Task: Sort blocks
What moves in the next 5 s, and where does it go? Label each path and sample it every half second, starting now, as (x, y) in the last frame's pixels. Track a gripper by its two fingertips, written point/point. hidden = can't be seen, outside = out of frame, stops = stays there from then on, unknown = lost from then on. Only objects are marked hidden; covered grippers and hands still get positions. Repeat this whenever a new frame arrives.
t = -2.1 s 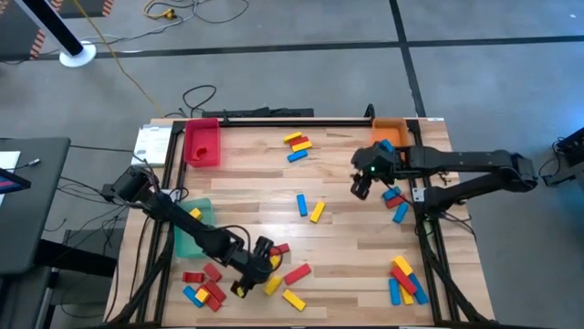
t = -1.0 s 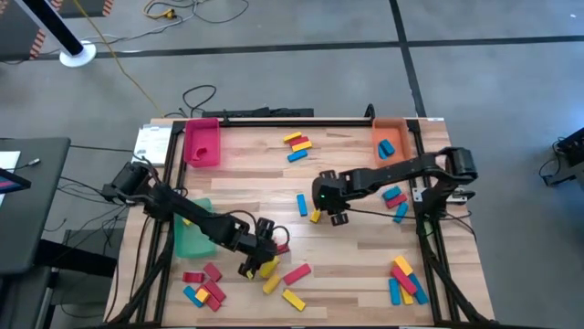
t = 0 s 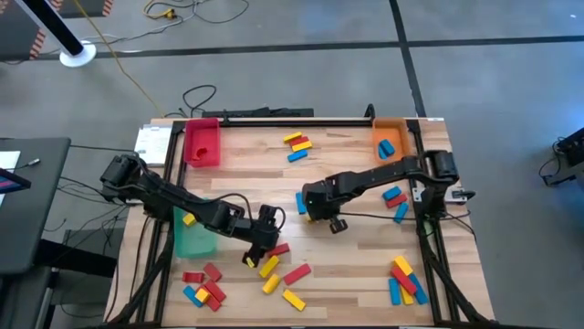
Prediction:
yellow block: (312, 214) (308, 219) (305, 221) (303, 218) (304, 223) (305, 229) (305, 232) (303, 228) (304, 229) (304, 228) (278, 217)
robot's left gripper: (281, 232)/(276, 247) (297, 220)/(295, 236) (309, 222)/(309, 235) (304, 211)/(306, 223) (302, 213)/(305, 225) (302, 218)/(305, 233) (302, 220)/(305, 237) (301, 221)/(304, 237) (301, 225)/(303, 235) (301, 227)/(302, 232) (282, 216)/(282, 220)
robot's right gripper: (323, 217)/(322, 215) (310, 223)/(309, 221) (309, 227)/(308, 224) (306, 223)/(305, 221) (308, 227)/(307, 225) (309, 233)/(308, 230) (309, 233)/(308, 231) (308, 231)/(308, 228) (308, 231)/(307, 228) (308, 229)/(307, 227) (315, 232)/(312, 214)

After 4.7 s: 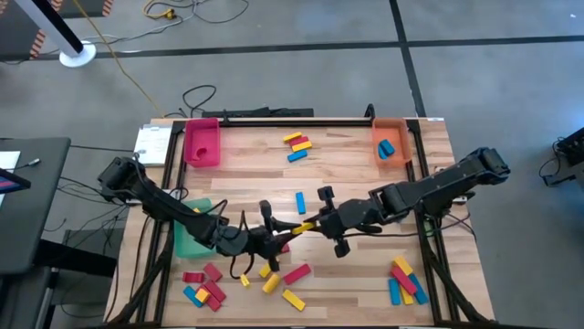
yellow block: (304, 228) (261, 210) hidden hidden hidden hidden hidden hidden hidden hidden hidden
red block: (297, 274) (297, 274) (297, 274) (297, 274) (297, 274) (297, 274) (297, 274) (297, 274) (296, 275) (296, 275) (293, 252)
robot's left gripper: (300, 227)/(300, 231) (261, 206)/(262, 210) (208, 208)/(208, 212) (191, 218)/(192, 222) (191, 214)/(192, 225) (195, 210)/(197, 224) (226, 225)/(225, 240) (239, 232)/(236, 247) (242, 233)/(239, 249) (245, 233)/(242, 248) (258, 217)/(256, 233)
robot's right gripper: (309, 231)/(307, 225) (316, 230)/(313, 211) (316, 230)/(313, 211) (317, 234)/(313, 215) (318, 238)/(314, 219) (318, 264)/(311, 246) (310, 279)/(303, 263) (310, 280)/(303, 264) (307, 274)/(305, 269) (307, 274)/(305, 268) (301, 253)/(299, 247)

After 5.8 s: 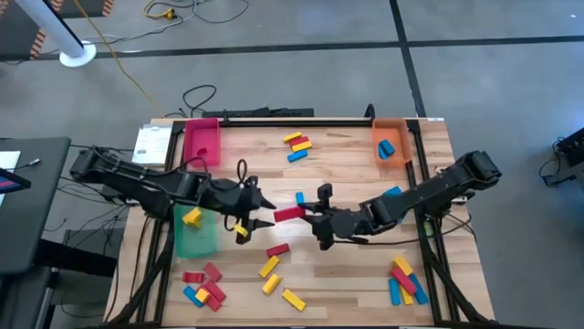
red block: (289, 214) (289, 211) (288, 209) (287, 208) (287, 206) (289, 206) (289, 208) (289, 212) (271, 183) (227, 154) (204, 145)
robot's left gripper: (276, 207)/(275, 222) (278, 201)/(279, 214) (279, 201)/(279, 213) (288, 211)/(288, 218) (289, 209)/(289, 215) (289, 210)/(288, 216) (288, 212)/(288, 217) (286, 213)/(286, 216) (273, 186)/(274, 189) (217, 144)/(219, 146) (195, 141)/(197, 143)
robot's right gripper: (301, 216)/(300, 209) (301, 212)/(301, 206) (298, 211)/(299, 205) (296, 209)/(296, 203) (300, 209)/(299, 203) (302, 210)/(302, 204) (305, 211)/(304, 206) (309, 209)/(308, 199) (312, 210)/(312, 198) (315, 220)/(316, 209) (316, 224)/(316, 212)

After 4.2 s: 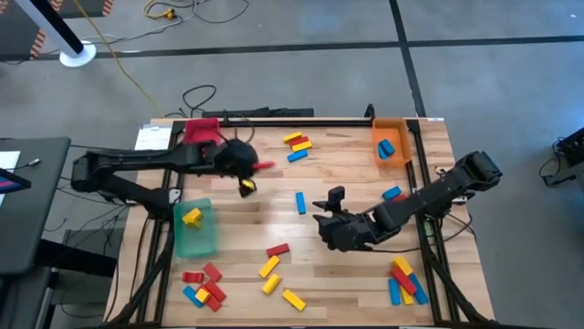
red block: (260, 166) (204, 146) (203, 144) stops
robot's left gripper: (253, 163)/(254, 165) (202, 140)/(204, 142) (192, 142)/(195, 144) (192, 136)/(201, 144) (209, 133)/(218, 141) (226, 156)/(232, 167) (244, 188)/(246, 201) (259, 215)/(259, 229) (267, 229)/(266, 242) (272, 230)/(270, 243) (272, 230)/(270, 243)
robot's right gripper: (314, 215)/(314, 204) (316, 222)/(316, 210) (318, 227)/(318, 215) (321, 228)/(321, 216) (321, 228)/(321, 216) (322, 237)/(321, 225) (339, 246)/(338, 234) (369, 259)/(369, 247) (396, 264)/(400, 252) (402, 265)/(408, 255) (395, 268)/(402, 260)

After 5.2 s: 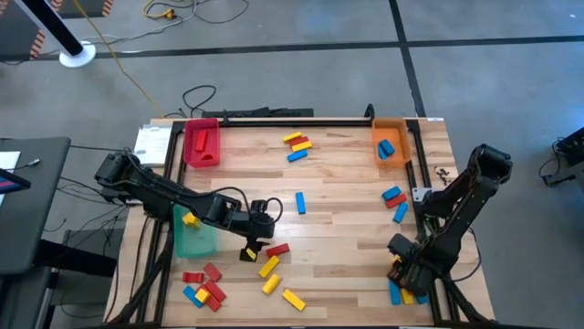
yellow block: (401, 265) (400, 263) (400, 260) (382, 252) (365, 244) (348, 237) (333, 230) (317, 224) (310, 222) (309, 223) (301, 222)
robot's left gripper: (272, 230)/(270, 243) (273, 230)/(270, 243) (273, 230)/(270, 243) (274, 230)/(271, 244) (292, 232)/(289, 246) (306, 224)/(304, 239) (311, 223)/(308, 238) (312, 212)/(311, 228) (312, 215)/(310, 234) (312, 220)/(311, 230) (309, 224)/(307, 233)
robot's right gripper: (395, 267)/(402, 259) (395, 264)/(404, 254) (392, 264)/(401, 254) (391, 260)/(394, 256) (371, 254)/(374, 250) (332, 236)/(333, 230) (311, 229)/(311, 222) (310, 228)/(310, 221) (308, 228)/(309, 221) (308, 226)/(308, 219) (309, 231)/(310, 215)

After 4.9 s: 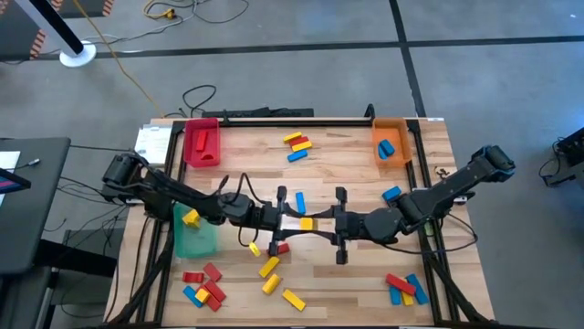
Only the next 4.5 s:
yellow block: (308, 224) (271, 216) (234, 208) hidden hidden hidden hidden hidden (190, 241) (190, 241)
robot's left gripper: (311, 223)/(309, 233) (286, 214)/(285, 223) (231, 203)/(231, 211) (199, 216)/(199, 224) (196, 226)/(196, 235) (195, 227)/(195, 236) (195, 226)/(196, 236) (196, 224)/(197, 240) (210, 234)/(210, 250) (215, 242)/(213, 258)
robot's right gripper: (308, 230)/(309, 217) (314, 231)/(316, 212) (329, 227)/(332, 209) (330, 227)/(333, 210) (328, 237)/(330, 219) (321, 246)/(322, 229) (314, 259)/(312, 241) (308, 264)/(306, 247) (302, 269)/(298, 252) (293, 269)/(289, 253)

